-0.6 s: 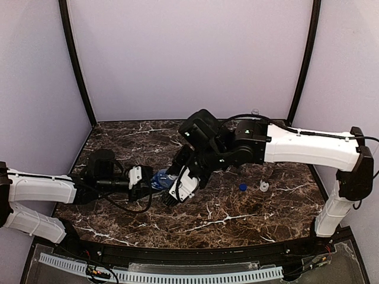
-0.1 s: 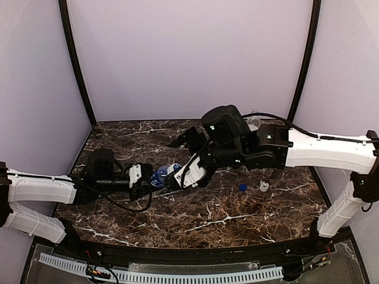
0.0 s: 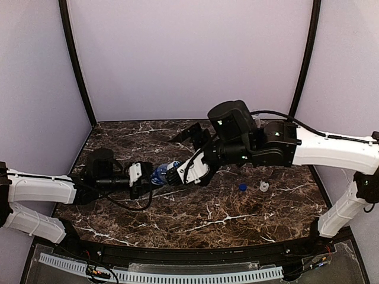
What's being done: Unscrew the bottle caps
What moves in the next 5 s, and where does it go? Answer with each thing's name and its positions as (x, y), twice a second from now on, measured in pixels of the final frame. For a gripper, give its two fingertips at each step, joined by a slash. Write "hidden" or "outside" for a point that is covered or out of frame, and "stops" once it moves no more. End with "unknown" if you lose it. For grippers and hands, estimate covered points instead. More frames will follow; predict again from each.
clear bottle with blue label: (158, 176) (155, 166) (153, 158) (154, 158) (160, 171) (160, 180) (159, 177) (156, 170) stops
white and blue bottle cap: hidden hidden (170, 141) (170, 141) (175, 159) hidden (197, 138) hidden hidden (226, 191) (226, 191)
robot's left gripper: (160, 175)/(162, 185) (153, 159)/(157, 167) (152, 158)/(156, 165) (152, 157)/(157, 164) (159, 167)/(162, 175) (162, 183)/(163, 192) (161, 182)/(162, 191) (158, 171)/(161, 178) (157, 169)/(160, 177) (158, 169)/(161, 176) (161, 171)/(163, 179)
robot's right gripper: (184, 173)/(170, 141) (165, 127)/(177, 114) (162, 144)/(174, 139) (164, 147)/(170, 144) (174, 164)/(175, 157) (181, 179)/(176, 171) (185, 162)/(183, 154) (219, 169)/(223, 165) (225, 191)/(229, 187) (213, 186)/(228, 174) (174, 164)/(173, 141)

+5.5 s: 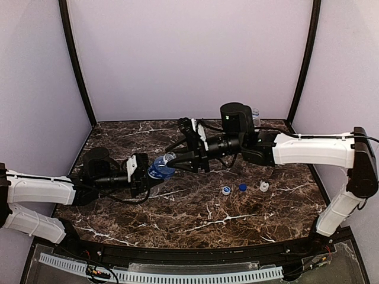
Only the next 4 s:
clear bottle with blue label: (158, 171) (158, 170) (159, 163) (186, 149) (212, 140) (225, 146) (227, 146) stops
robot's left gripper: (161, 171)/(163, 180) (161, 170)/(163, 180) (157, 158)/(165, 184) (156, 158)/(165, 184) (155, 158)/(164, 184) (136, 157)/(154, 173) (136, 157)/(154, 173) (135, 156)/(153, 171) (102, 149)/(122, 156)
robot's right gripper: (168, 165)/(166, 153) (167, 161)/(166, 156) (174, 148)/(176, 143) (205, 129)/(210, 127) (216, 125)/(221, 122) (222, 131)/(227, 128) (222, 134)/(232, 129) (215, 126)/(235, 114) (282, 111)/(306, 111)

